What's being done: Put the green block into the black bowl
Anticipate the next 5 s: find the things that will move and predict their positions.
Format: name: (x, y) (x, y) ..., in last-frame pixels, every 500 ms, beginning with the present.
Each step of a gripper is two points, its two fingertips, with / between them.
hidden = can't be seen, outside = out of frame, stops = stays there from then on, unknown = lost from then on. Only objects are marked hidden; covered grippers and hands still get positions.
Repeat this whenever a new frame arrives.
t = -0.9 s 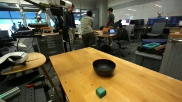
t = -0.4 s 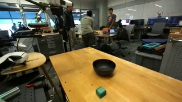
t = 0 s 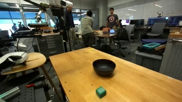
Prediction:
gripper: (62, 35)/(59, 31) (69, 35)/(66, 31) (77, 35)/(73, 32) (82, 40)/(78, 38) (89, 48)/(83, 45) (94, 59)/(86, 54) (101, 70)/(90, 64) (102, 81)/(92, 73) (107, 89)/(96, 79) (111, 96)/(99, 85) (109, 96)/(97, 85)

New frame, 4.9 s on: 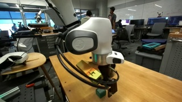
green block: (101, 92) (101, 93) (102, 92) (102, 82) (103, 65) (105, 59) (103, 59) (103, 62) (105, 67) (105, 71) (105, 71)
gripper: (109, 96)/(98, 85) (104, 97)/(98, 91) (104, 96)/(99, 91) (104, 86)/(99, 81) (106, 67)/(101, 64) (107, 60)/(103, 58) (106, 60)/(101, 58) (105, 64)/(101, 61) (107, 70)/(103, 67) (110, 71)/(103, 65) (112, 62)/(105, 57)

